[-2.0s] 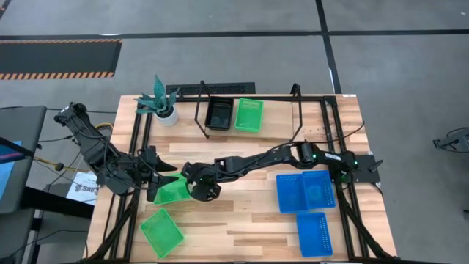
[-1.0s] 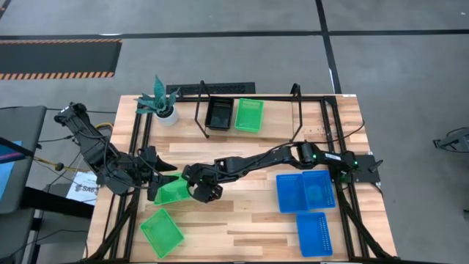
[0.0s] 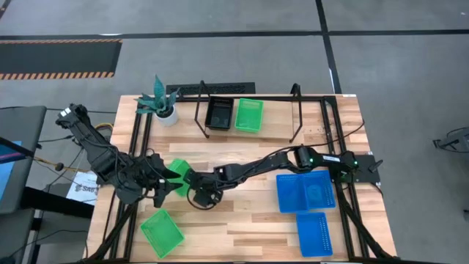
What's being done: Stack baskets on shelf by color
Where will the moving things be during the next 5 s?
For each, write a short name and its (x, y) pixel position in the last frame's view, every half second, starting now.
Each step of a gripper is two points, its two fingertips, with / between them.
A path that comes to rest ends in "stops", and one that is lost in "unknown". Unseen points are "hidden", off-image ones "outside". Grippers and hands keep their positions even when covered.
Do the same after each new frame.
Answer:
green plastic basket: (177, 177) (175, 169) (175, 169) (175, 169) (176, 169) (182, 168) (200, 168) (233, 155) (249, 115) stops
robot's left gripper: (181, 176)/(183, 184) (170, 159)/(174, 165) (164, 154)/(170, 158) (162, 153)/(169, 156) (163, 153)/(170, 157) (163, 153)/(170, 157) (167, 153)/(173, 157) (175, 152)/(180, 158) stops
robot's right gripper: (195, 192)/(189, 188) (198, 190)/(193, 186) (191, 185)/(188, 179) (187, 184)/(183, 178) (188, 182)/(185, 177) (190, 178)/(190, 178) (210, 189)/(210, 189) (243, 174)/(243, 174) (251, 126)/(252, 126) (250, 123)/(250, 122) (250, 124)/(250, 122)

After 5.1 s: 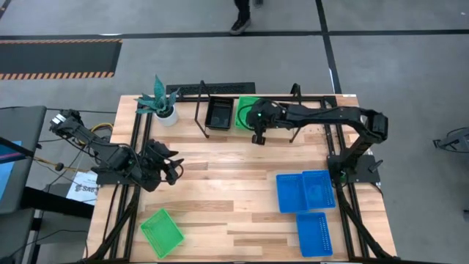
green plastic basket: (161, 232) (161, 232) (161, 232) (161, 232) (202, 199) (213, 193) (211, 193) (210, 192) (209, 190) (221, 165) (245, 121)
robot's left gripper: (178, 153)/(183, 159) (173, 180)/(176, 187) (164, 215)/(168, 222) (161, 224)/(165, 231) (200, 188)/(203, 195) (212, 183)/(214, 192) (185, 175)/(187, 185) (184, 179)/(185, 188) stops
robot's right gripper: (250, 124)/(250, 121) (245, 127)/(247, 116) (244, 147)/(244, 135) (243, 163)/(243, 151) (244, 174)/(244, 162) (244, 183)/(244, 171) (219, 210)/(217, 198) (215, 217)/(212, 206) (218, 208)/(217, 204) (221, 191)/(221, 190) (249, 131)/(250, 130)

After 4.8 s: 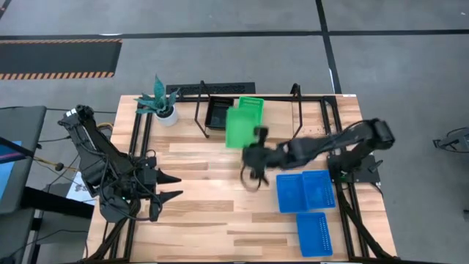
green plastic basket: (242, 128) (249, 111) (251, 107) (250, 111) stops
blue plastic basket: (292, 193) (292, 193) (292, 193) (292, 193) (292, 193) (292, 193) (292, 193) (293, 191) (281, 173) (272, 132) (276, 110)
robot's right gripper: (243, 149)/(243, 148) (250, 120)/(250, 119) (250, 123)/(250, 122) (249, 124)/(250, 122) (254, 131)/(256, 121) (277, 182)/(279, 170) (288, 211)/(290, 199) (289, 210)/(291, 202) (278, 204)/(278, 203) (270, 141)/(271, 140) (270, 126)/(270, 126)

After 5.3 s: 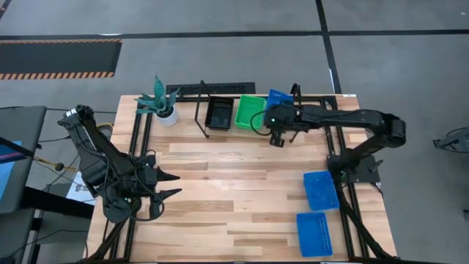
blue plastic basket: (321, 191) (321, 191) (321, 191) (321, 191) (321, 191) (321, 191) (321, 191) (321, 191) (320, 190) (319, 186) (309, 176)
robot's right gripper: (272, 124)/(272, 123) (273, 129)/(274, 128) (272, 131)/(273, 129) (268, 132)/(270, 124) (285, 152)/(290, 141) (315, 195)/(320, 184) (331, 213)/(336, 201) (328, 209)/(332, 198) (323, 206)/(326, 196) (319, 203)/(321, 195) (310, 194)/(310, 193)

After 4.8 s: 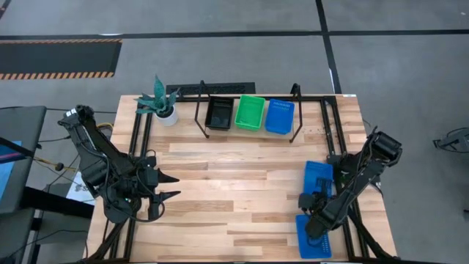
blue plastic basket: (319, 181) (289, 167) (276, 114) (280, 110) (281, 110) (280, 113) (278, 117) stops
robot's right gripper: (315, 195)/(315, 194) (291, 184)/(291, 184) (271, 134)/(271, 133) (277, 120)/(277, 120) (279, 126)/(279, 126) (279, 127)/(279, 126) (278, 128)/(279, 124) (277, 136)/(280, 127) (295, 214)/(297, 203) (307, 262)/(309, 250) (315, 262)/(317, 250)

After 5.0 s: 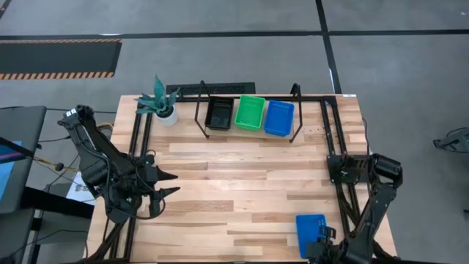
blue plastic basket: (313, 236) (309, 229) (290, 207) (270, 152) (278, 109) (283, 106) (281, 111) (279, 116) stops
robot's left gripper: (178, 178)/(180, 187) (178, 177)/(180, 187) (178, 177)/(180, 187) (178, 178)/(180, 188) (177, 177)/(179, 187) (177, 176)/(179, 186) (177, 176)/(179, 186) (177, 176)/(179, 186) (177, 177)/(179, 187) (177, 184)/(178, 193) (158, 173)/(152, 184)
robot's right gripper: (315, 262)/(317, 250) (313, 256)/(314, 247) (293, 233)/(293, 232) (266, 173)/(266, 173) (275, 123)/(275, 123) (279, 119)/(279, 118) (276, 124)/(276, 123) (277, 126)/(277, 124) (275, 127)/(278, 119) (293, 129)/(297, 121) (303, 138)/(304, 129)

